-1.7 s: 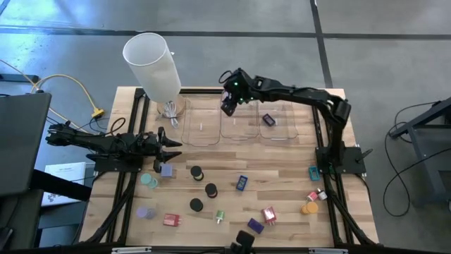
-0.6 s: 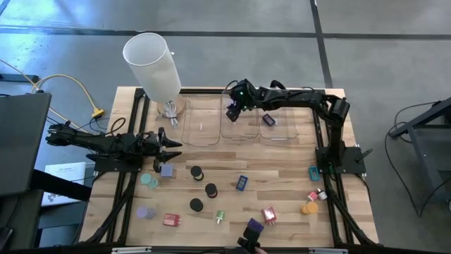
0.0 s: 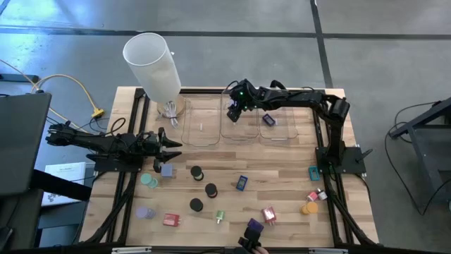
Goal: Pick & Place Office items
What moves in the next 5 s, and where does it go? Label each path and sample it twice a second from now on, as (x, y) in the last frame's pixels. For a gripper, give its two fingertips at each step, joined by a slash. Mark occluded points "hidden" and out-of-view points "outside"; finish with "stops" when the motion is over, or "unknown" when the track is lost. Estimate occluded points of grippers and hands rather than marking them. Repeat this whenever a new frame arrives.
robot's left gripper: (182, 147)/(182, 154) (182, 147)/(182, 154) (182, 147)/(182, 154) (182, 147)/(182, 154) (182, 151)/(181, 157) (184, 152)/(182, 160) (188, 153)/(185, 166) (187, 159)/(182, 174) (183, 195)/(175, 211) (177, 211)/(169, 227) (173, 212)/(168, 228)
robot's right gripper: (228, 108)/(232, 102) (228, 109)/(232, 103) (228, 109)/(232, 103) (226, 111)/(232, 101) (226, 107)/(231, 94) (234, 144)/(237, 128) (242, 166)/(248, 149) (249, 170)/(258, 156) (249, 171)/(257, 157) (247, 173)/(255, 159) (240, 183)/(248, 170)

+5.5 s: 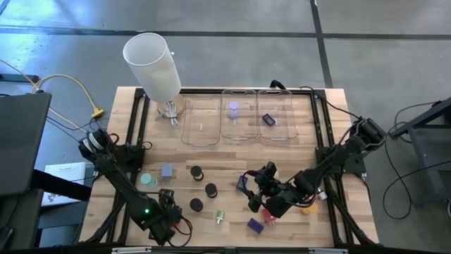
red plug charger: (171, 220) hidden hidden hidden hidden hidden hidden (175, 194) (197, 135) (204, 119) (207, 126)
robot's left gripper: (172, 207)/(168, 223) (172, 211)/(169, 228) (172, 211)/(169, 227) (174, 213)/(171, 229) (173, 214)/(170, 230) (173, 216)/(172, 226) (172, 216)/(171, 227) (178, 184)/(178, 196) (197, 131)/(199, 140) (201, 119)/(205, 126) (204, 123)/(206, 130)
robot's right gripper: (239, 187)/(246, 173) (239, 186)/(246, 173) (239, 187)/(246, 173) (239, 187)/(246, 173) (238, 188)/(246, 174) (238, 189)/(246, 175) (239, 195)/(245, 181) (239, 195)/(245, 180) (237, 189)/(243, 174) (239, 179)/(244, 164) (240, 177)/(246, 162)

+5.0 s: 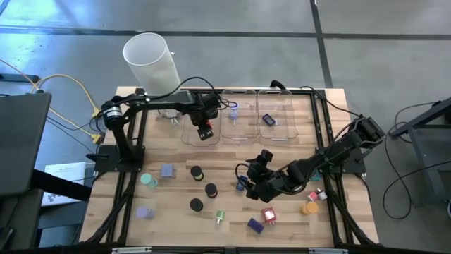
robot's left gripper: (204, 123)/(206, 130) (204, 127)/(206, 134) (204, 128)/(206, 136) (202, 128)/(205, 138) (201, 125)/(204, 135) (190, 128)/(195, 139) (185, 154)/(189, 167) (176, 196)/(177, 212) (172, 213)/(173, 229) (173, 213)/(175, 228) (179, 214)/(179, 230)
robot's right gripper: (240, 177)/(246, 162) (240, 177)/(246, 162) (240, 176)/(246, 161) (241, 176)/(246, 161) (242, 175)/(248, 160) (247, 193)/(250, 177) (251, 216)/(253, 202) (246, 230)/(245, 213) (249, 233)/(249, 216) (254, 226)/(258, 213) (250, 231)/(253, 218)

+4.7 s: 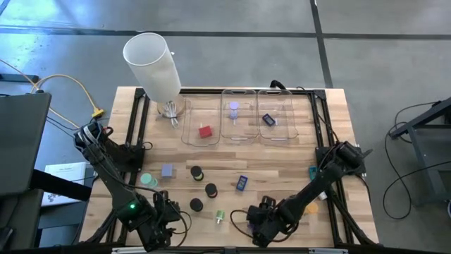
dark purple pencil sharpener: (256, 226) (256, 226) hidden hidden hidden hidden hidden hidden hidden hidden (274, 113)
robot's left gripper: (175, 213)/(176, 229) (180, 213)/(180, 229) (180, 213)/(181, 229) (180, 213)/(180, 229) (181, 214)/(181, 230) (182, 214)/(182, 230) (186, 209)/(185, 225) (188, 200)/(185, 215) (192, 183)/(190, 198) (193, 176)/(192, 191) (194, 169)/(194, 183)
robot's right gripper: (252, 230)/(256, 217) (251, 229)/(254, 216) (251, 230)/(253, 217) (250, 230)/(253, 218) (253, 226)/(256, 216) (253, 225)/(255, 219) (258, 199)/(260, 193) (258, 161)/(262, 155) (276, 116)/(281, 111) (271, 107)/(275, 104) (270, 114)/(274, 111)

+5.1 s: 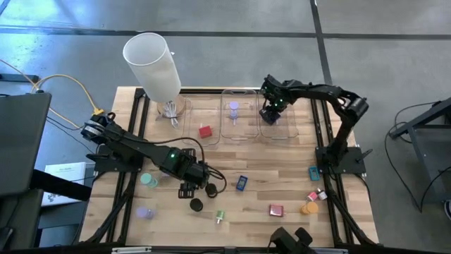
robot's left gripper: (195, 168)/(194, 182) (195, 167)/(195, 181) (195, 168)/(194, 182) (197, 170)/(197, 184) (202, 172)/(201, 186) (205, 172)/(202, 187) stops
robot's right gripper: (270, 114)/(274, 111) (268, 114)/(277, 109) (268, 113)/(276, 107) (283, 147)/(290, 142) (298, 177)/(308, 172) (310, 198)/(322, 194) (310, 206)/(322, 202) (307, 209)/(318, 203) stops

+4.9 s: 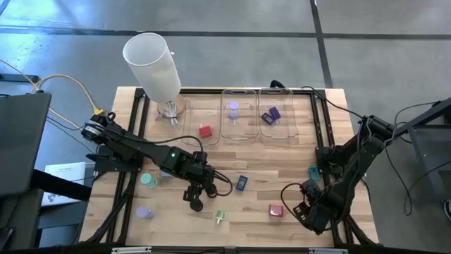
robot's left gripper: (207, 173)/(204, 187) (207, 173)/(205, 187) (207, 173)/(204, 187) (204, 175)/(201, 189) (192, 176)/(190, 190) (187, 177)/(183, 191) (186, 175)/(184, 189) (187, 177)/(185, 192) (190, 178)/(189, 192) stops
robot's right gripper: (305, 208)/(316, 202) (305, 211)/(316, 205) (307, 211)/(314, 207) (303, 208)/(310, 203) (277, 179)/(283, 172) (253, 135)/(257, 128) (246, 106)/(250, 99) (248, 102)/(253, 97) (248, 107)/(252, 102) (247, 111)/(251, 106) (246, 114)/(250, 107)

